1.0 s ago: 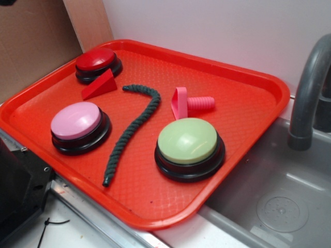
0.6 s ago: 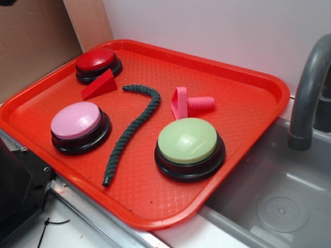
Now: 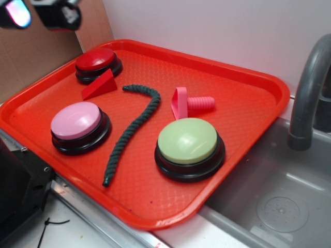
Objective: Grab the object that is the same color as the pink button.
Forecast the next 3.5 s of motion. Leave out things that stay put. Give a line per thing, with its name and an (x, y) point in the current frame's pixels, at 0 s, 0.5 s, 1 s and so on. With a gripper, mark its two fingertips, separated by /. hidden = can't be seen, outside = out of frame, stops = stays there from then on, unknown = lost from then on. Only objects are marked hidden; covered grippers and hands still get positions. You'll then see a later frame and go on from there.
pink plastic screw: (189, 103) (189, 103) (189, 103) (190, 104) (192, 104) (192, 102) (187, 94) (161, 65)
robot's right gripper: (29, 27)/(69, 28) (85, 53)/(131, 45) (143, 80)/(187, 71) (165, 97)/(208, 92) (171, 113)/(212, 111) (182, 114)/(203, 113) (178, 103)/(196, 104) (148, 61)/(163, 63)

